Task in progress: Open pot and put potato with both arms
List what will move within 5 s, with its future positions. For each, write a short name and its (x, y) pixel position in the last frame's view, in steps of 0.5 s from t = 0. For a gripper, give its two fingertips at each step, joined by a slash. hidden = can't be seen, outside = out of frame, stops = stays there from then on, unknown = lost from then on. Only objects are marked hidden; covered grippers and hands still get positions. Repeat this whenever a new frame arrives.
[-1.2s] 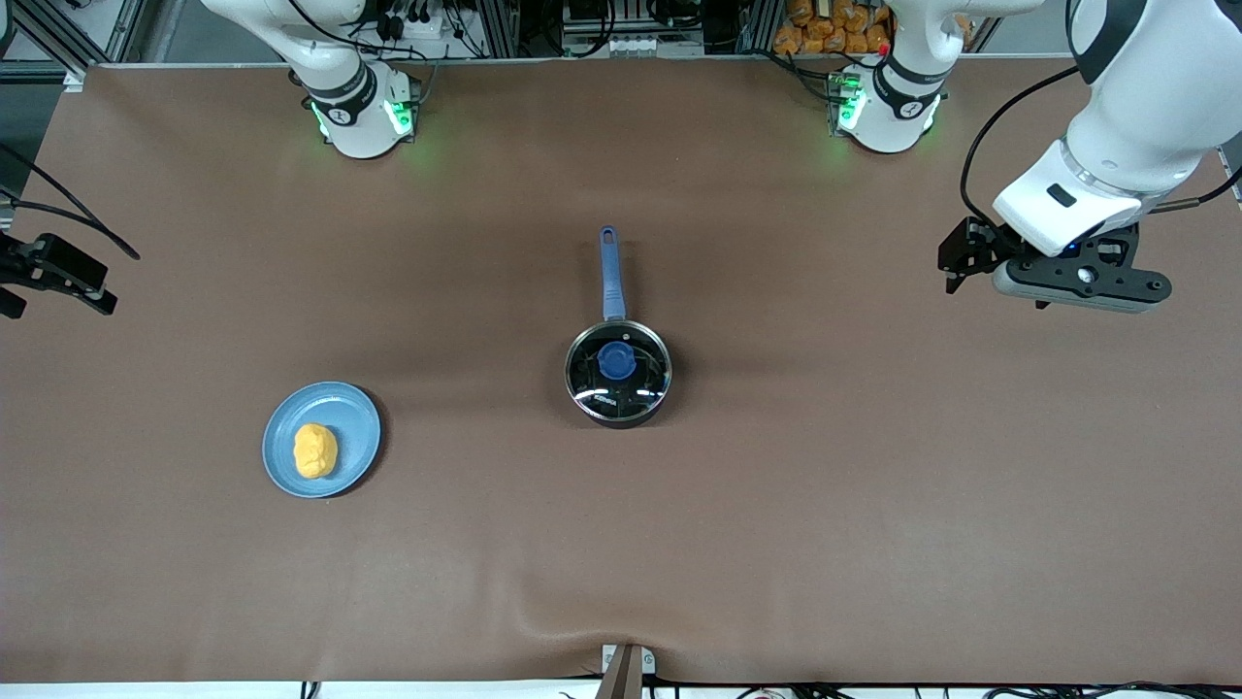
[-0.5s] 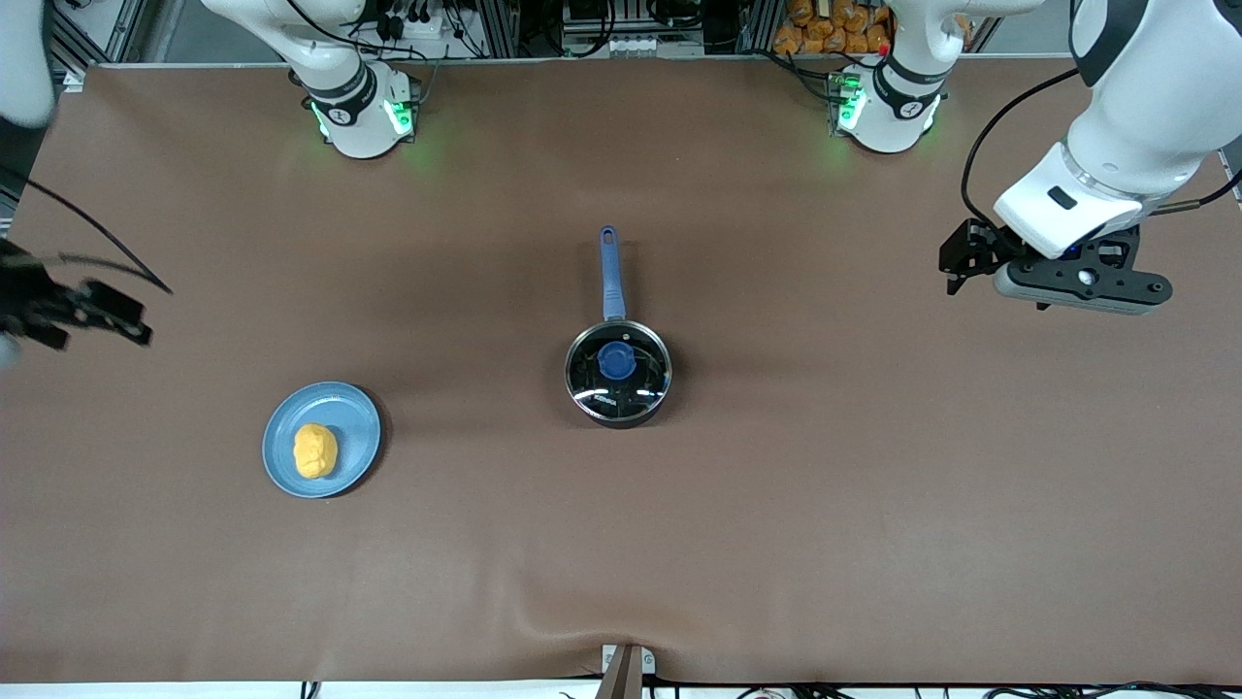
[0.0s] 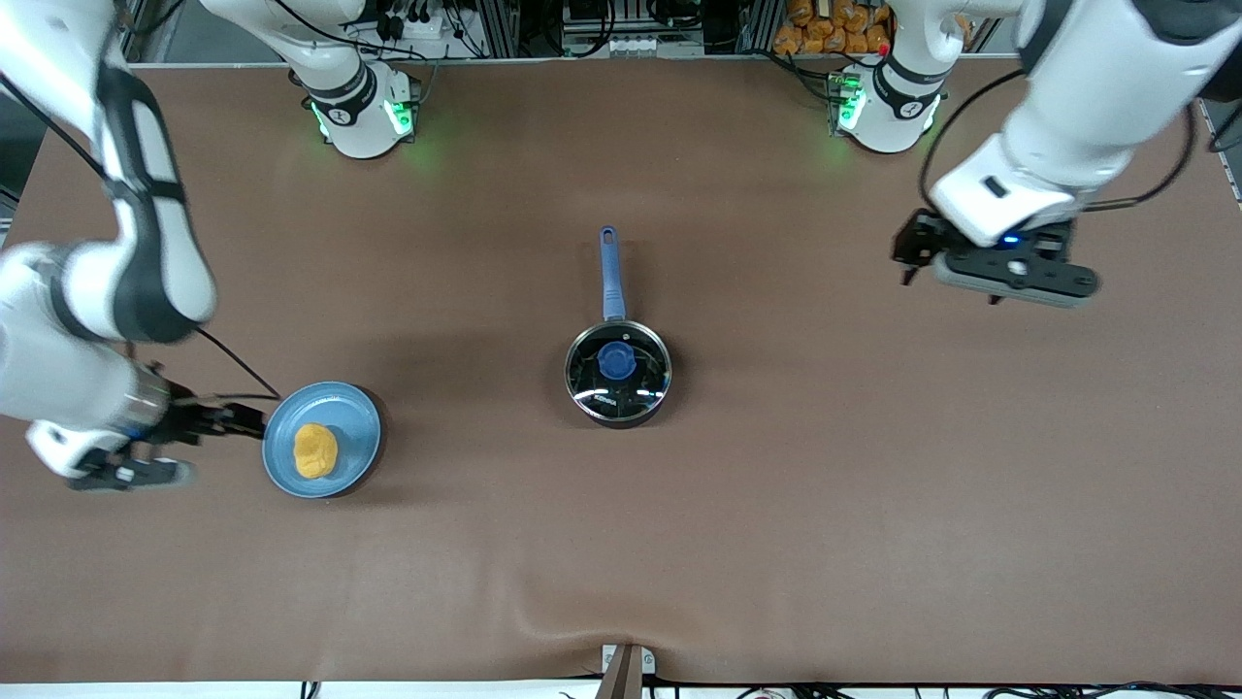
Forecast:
yellow potato: (314, 450) (314, 450) (314, 450) (316, 452) (311, 464) (333, 462) (359, 457) (418, 433) (475, 408) (558, 379) hidden
glass lid with blue knob: (619, 371) (619, 371) (619, 371) (619, 371) (619, 371) (617, 370) (615, 369) (615, 364) (697, 388) (785, 391) (811, 392)
robot's left gripper: (906, 281)/(986, 297) (718, 290)/(789, 295) (630, 331)/(693, 326) (581, 356)/(638, 347) (582, 368)/(637, 358) (587, 372)/(640, 362) (595, 373)/(627, 367) (596, 364)/(623, 358) (683, 383)/(712, 383) (777, 393)/(805, 395) (798, 392)/(823, 395)
robot's right gripper: (199, 437)/(259, 432) (263, 459)/(316, 453) (281, 454)/(332, 449) (303, 455)/(331, 451) (297, 465)/(326, 462) (303, 462)/(333, 458) (342, 456)/(373, 454) (404, 433)/(434, 432) (457, 409)/(484, 409) (551, 377)/(581, 375) (586, 365)/(617, 363)

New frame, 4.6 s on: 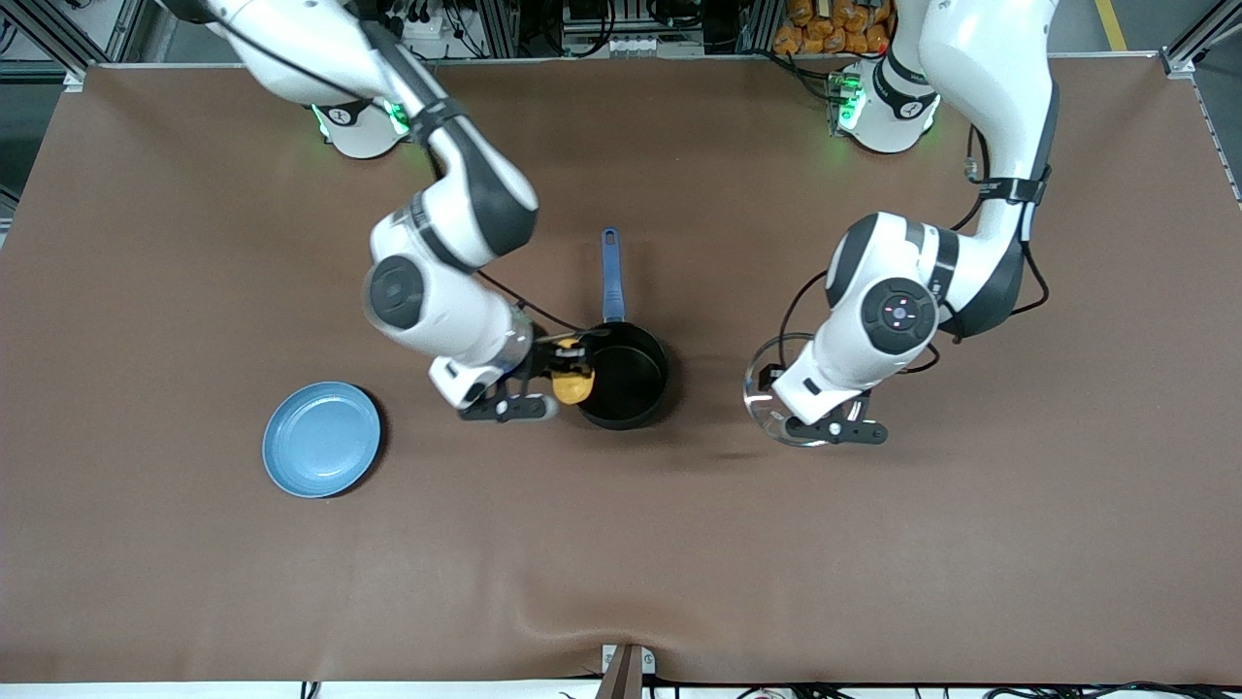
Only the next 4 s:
yellow potato: (571, 375) hidden hidden (617, 382) (609, 386) stops
glass lid with blue knob: (798, 390) (813, 392) (823, 391) (833, 390) stops
robot's left gripper: (786, 392)/(814, 394) (802, 392)/(827, 395) (828, 390)/(852, 394) (823, 388)/(859, 393) (819, 393)/(874, 401) (860, 350)/(929, 360) (930, 317)/(1010, 328) (936, 322)/(1018, 332) (950, 325)/(1033, 334)
robot's right gripper: (556, 373)/(587, 371) (590, 367)/(620, 365) (598, 378)/(627, 376) (604, 380)/(632, 379) (579, 382)/(627, 382) (531, 375)/(589, 379) (371, 372)/(438, 378) (183, 364)/(255, 366) (78, 333)/(158, 331)

